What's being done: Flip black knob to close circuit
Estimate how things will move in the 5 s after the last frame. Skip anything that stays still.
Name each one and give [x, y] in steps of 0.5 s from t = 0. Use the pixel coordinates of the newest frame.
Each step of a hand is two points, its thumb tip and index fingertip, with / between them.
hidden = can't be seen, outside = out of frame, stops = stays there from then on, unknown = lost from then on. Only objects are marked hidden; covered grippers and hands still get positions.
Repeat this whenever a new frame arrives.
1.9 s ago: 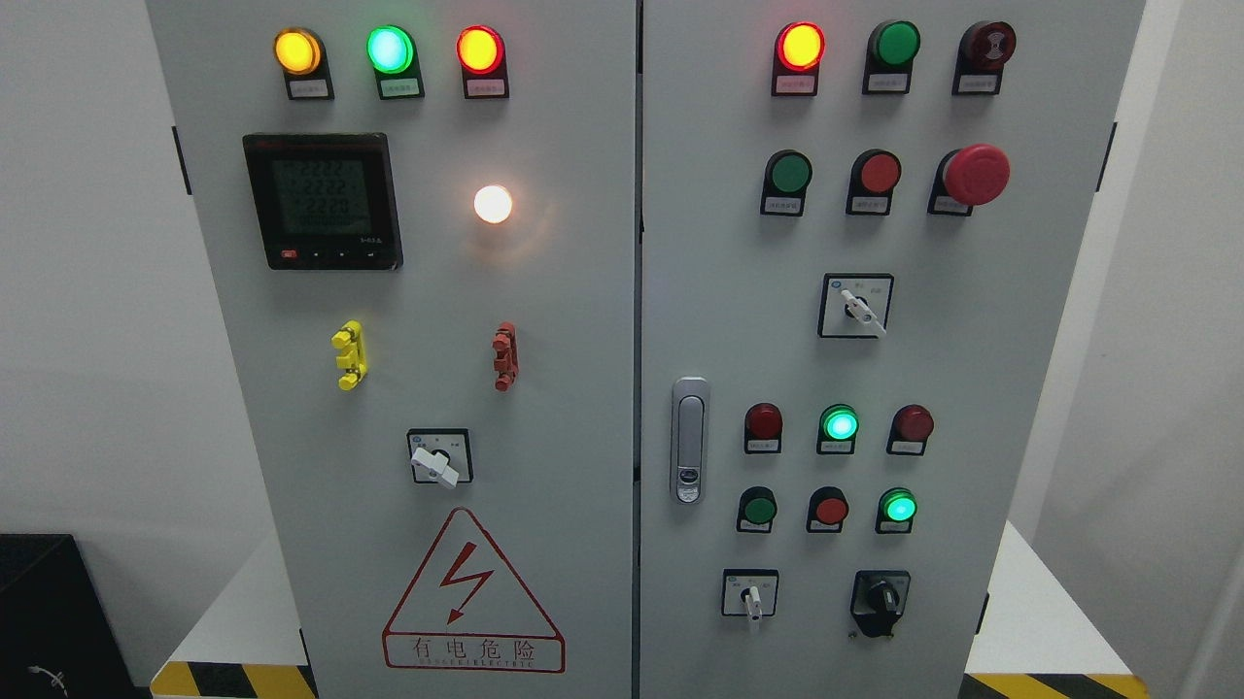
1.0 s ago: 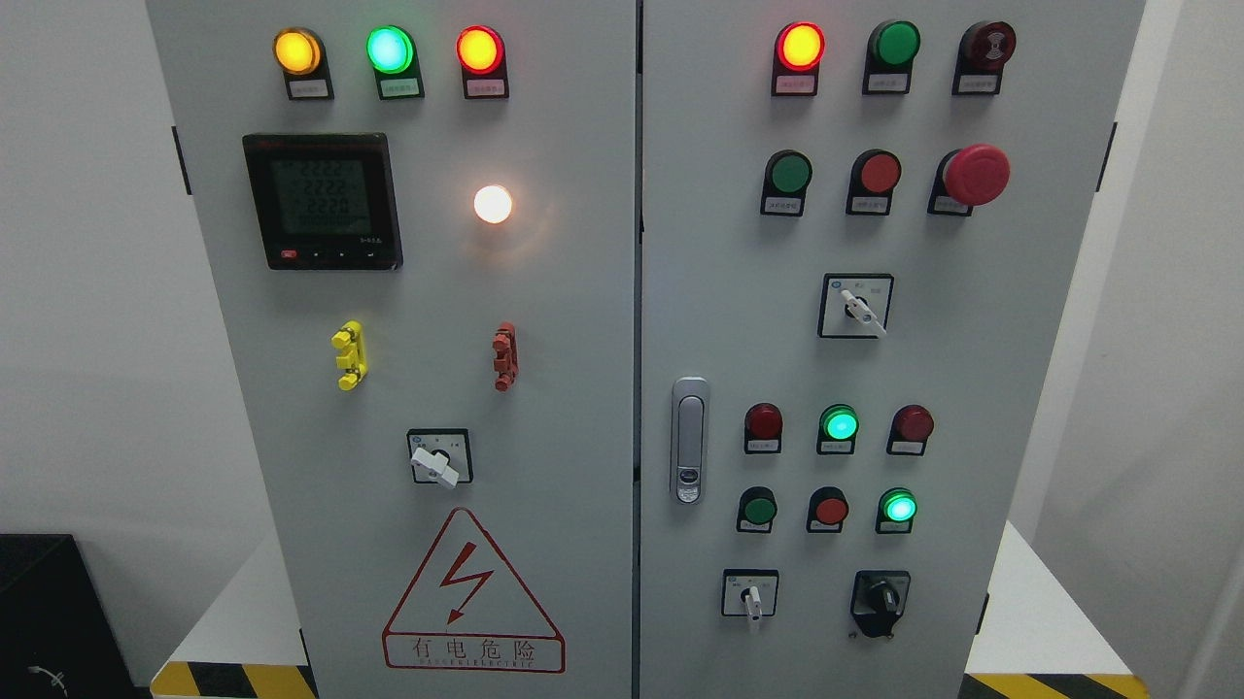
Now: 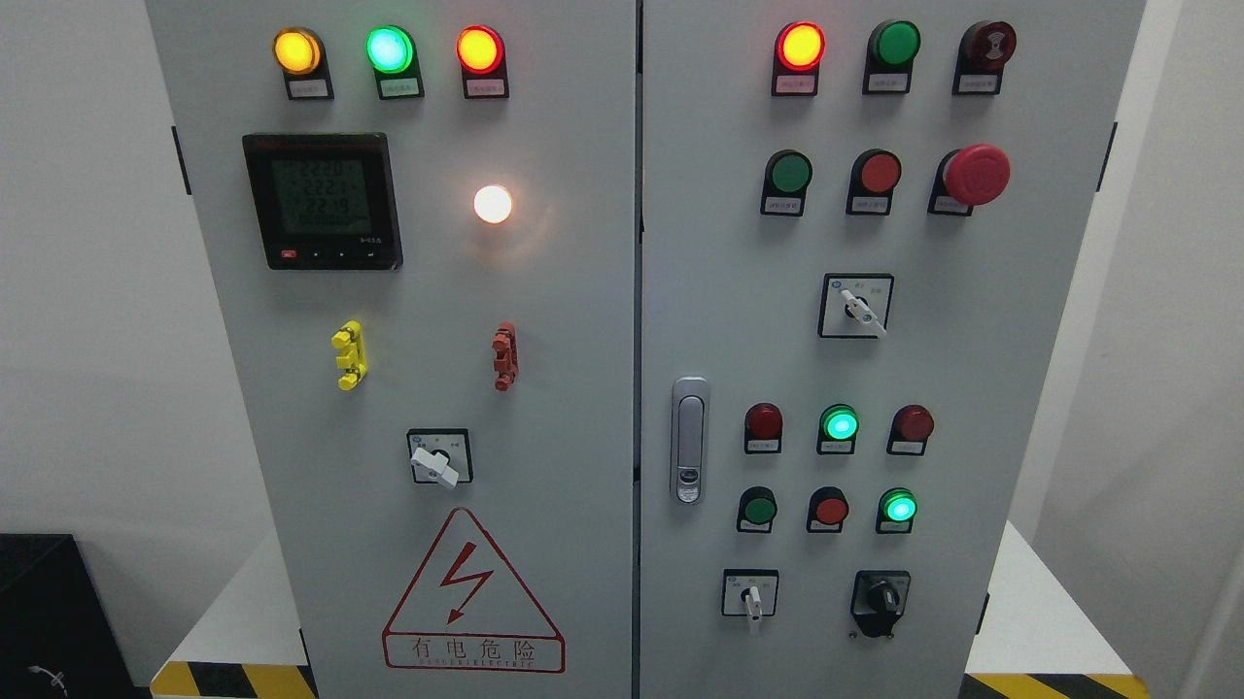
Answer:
right robot hand: outside outside outside outside outside outside outside [857, 695]/[925, 697] [859, 676]/[929, 691] [862, 643]/[934, 682] [864, 631]/[935, 670]

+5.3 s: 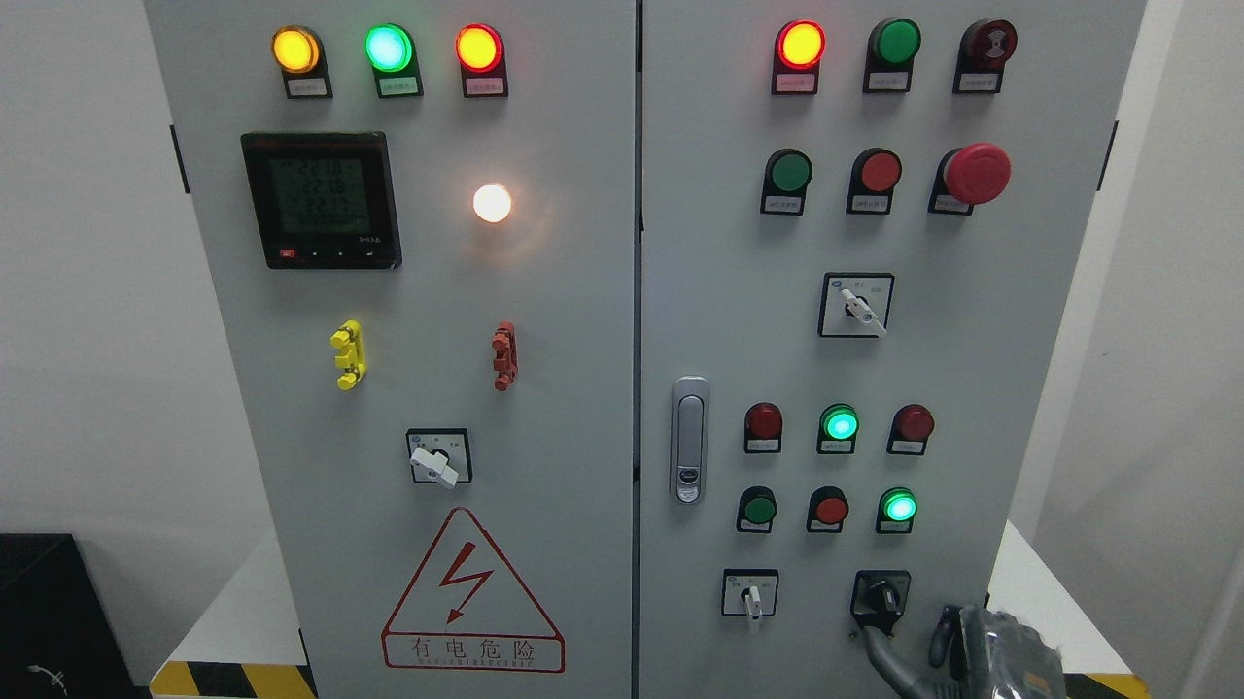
right robot hand: [865, 627]/[935, 662] [865, 625]/[935, 660] [869, 623]/[941, 658] [879, 624]/[952, 662] [887, 628]/[960, 664] [892, 629]/[962, 663] [894, 629]/[962, 661] [893, 629]/[959, 659] [883, 628]/[949, 658] [869, 628]/[932, 661] [857, 633]/[919, 668]

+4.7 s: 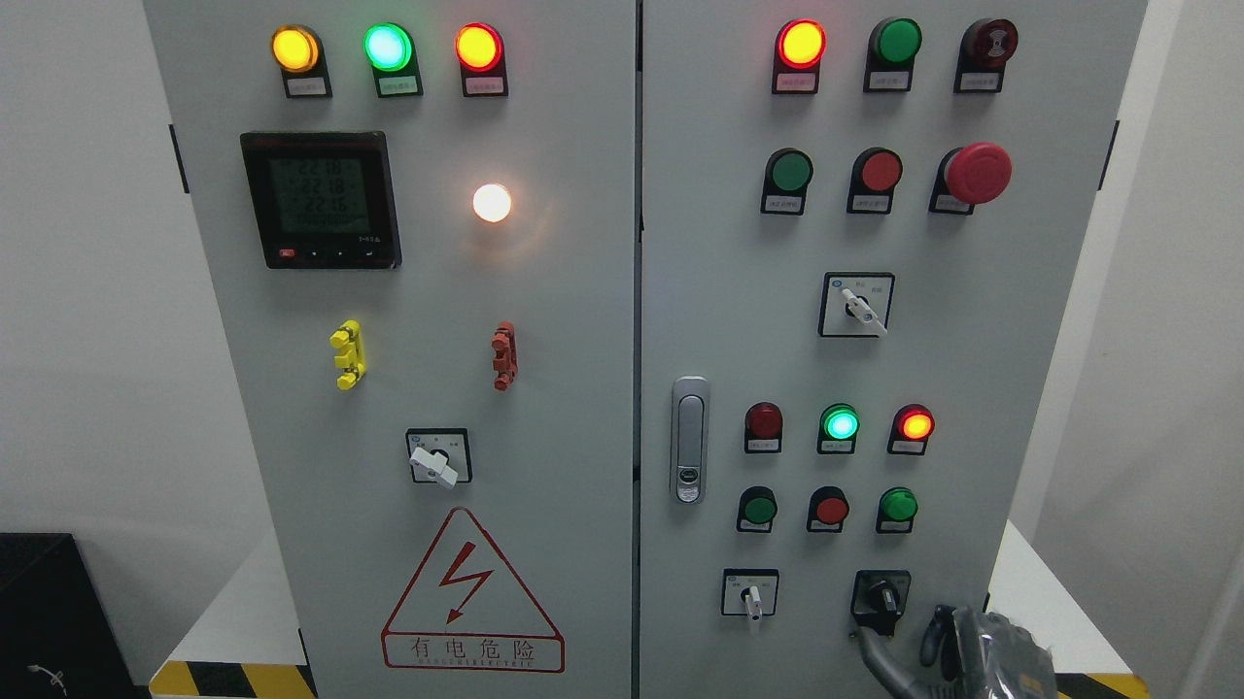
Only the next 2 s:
right robot hand: [863, 629]/[925, 662] [853, 635]/[915, 672] [873, 674]/[902, 687] [874, 684]/[908, 691] [874, 695]/[915, 694]

